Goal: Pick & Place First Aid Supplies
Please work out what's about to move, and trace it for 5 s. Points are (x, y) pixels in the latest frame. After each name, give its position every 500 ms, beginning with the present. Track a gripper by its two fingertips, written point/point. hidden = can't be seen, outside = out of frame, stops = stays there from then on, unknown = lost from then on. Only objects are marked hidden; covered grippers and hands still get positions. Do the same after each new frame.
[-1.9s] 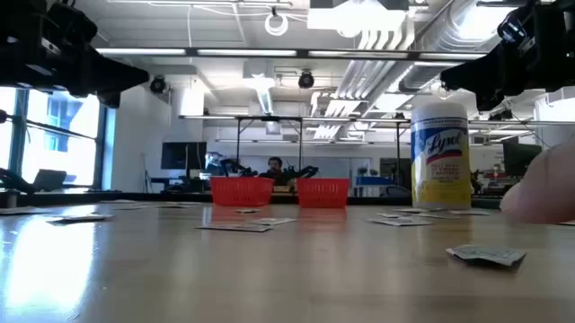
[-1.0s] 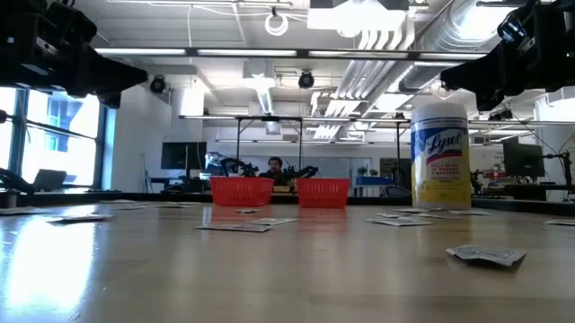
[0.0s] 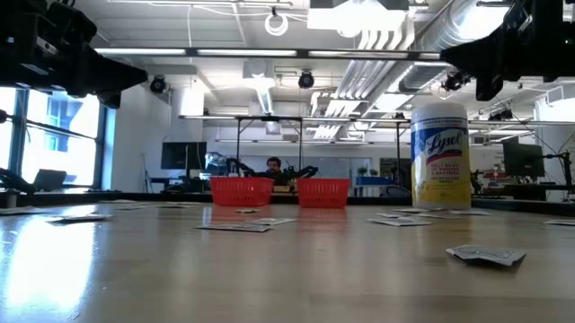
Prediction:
small white sachet: (393, 215) (393, 215) (393, 215) (393, 215) (393, 215) (393, 215) (393, 215) (392, 214) (398, 214) (358, 179) (320, 140)
robot's right gripper: (440, 53)/(440, 53) (442, 25)/(442, 26) (400, 59)/(400, 60) (392, 155)/(391, 156) (406, 207)/(402, 205) (409, 212)/(404, 209) (408, 225)/(403, 222) (419, 230)/(414, 227) (415, 229)/(415, 228) (362, 177)/(362, 177) (313, 123)/(313, 123)

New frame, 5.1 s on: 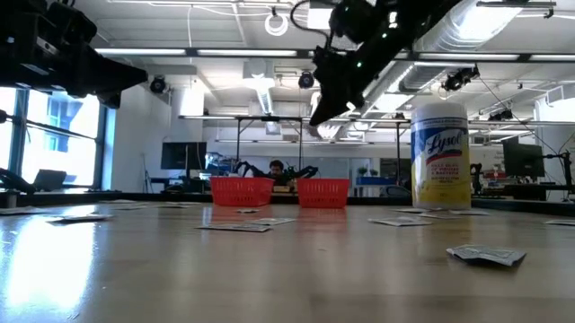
robot's right gripper: (310, 126)/(310, 126) (310, 183)/(311, 183) (315, 188)/(317, 188) (276, 137)/(279, 139) (255, 198)/(256, 197) (268, 216)/(266, 211) (247, 201)/(247, 197) (259, 225)/(259, 219) (260, 212)/(260, 207) (260, 223)/(259, 216) (262, 207)/(262, 201)

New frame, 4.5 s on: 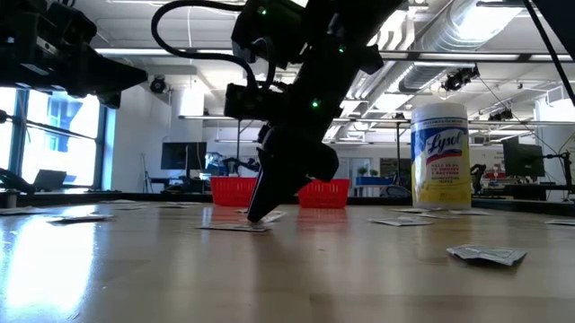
small white sachet: (269, 216) (273, 217) (276, 217) (280, 217) (280, 217) (285, 217) (288, 217) (288, 211) (285, 199) (283, 210) (283, 214)
robot's right gripper: (260, 223)/(259, 216) (262, 207)/(262, 201) (262, 224)/(262, 217) (265, 202)/(265, 196) (242, 202)/(249, 198) (258, 215)/(268, 210) (275, 220)/(282, 217) (279, 214)/(280, 213) (275, 174)/(275, 174) (281, 147)/(281, 148) (251, 193)/(258, 191)

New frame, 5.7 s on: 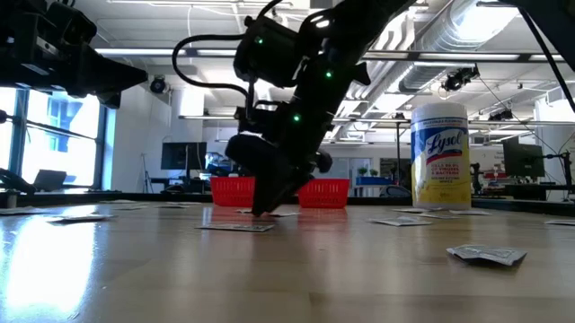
small white sachet: (283, 214) (277, 211) (272, 204) (275, 183) (290, 136) hidden hidden hidden hidden hidden hidden
robot's right gripper: (263, 226)/(273, 222) (278, 228)/(279, 228) (273, 199)/(273, 199) (270, 183)/(270, 183) (294, 141)/(294, 141) (313, 178)/(314, 178) (295, 164)/(301, 164) (233, 168)/(237, 168) (237, 206)/(242, 205) (230, 201)/(234, 199) (238, 215)/(242, 212)

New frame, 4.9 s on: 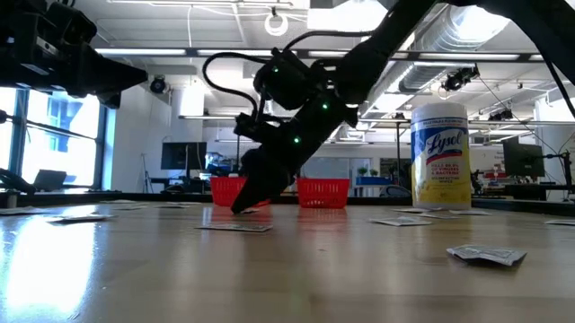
small white sachet: (248, 211) (251, 210) (260, 208) (251, 210) (246, 211) (246, 211) (246, 211) (251, 210) (255, 202) (252, 168) (293, 159)
robot's right gripper: (236, 212)/(239, 209) (251, 225)/(254, 223) (250, 209)/(250, 209) (241, 145)/(241, 145) (229, 170)/(234, 171) (225, 194)/(233, 193) (224, 212)/(232, 211) (244, 220)/(245, 219) (237, 197)/(238, 197) (244, 155)/(244, 155) (293, 156)/(293, 156)

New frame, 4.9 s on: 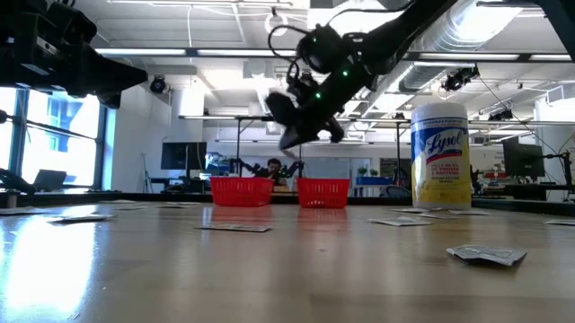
small white sachet: (288, 153) (310, 180) hidden hidden hidden hidden hidden hidden hidden hidden hidden
flat white packet: (400, 222) (400, 222) (400, 222) (400, 222) (400, 222) (400, 222) (393, 221) (379, 220) (300, 149) (236, 128) (245, 171)
robot's right gripper: (281, 148)/(281, 148) (307, 174)/(308, 174) (298, 158)/(302, 159) (337, 172)/(338, 172) (377, 195)/(374, 196) (368, 205)/(358, 205) (383, 228)/(372, 226) (373, 231)/(370, 231) (286, 147)/(286, 147) (225, 104)/(225, 104) (249, 178)/(250, 178)

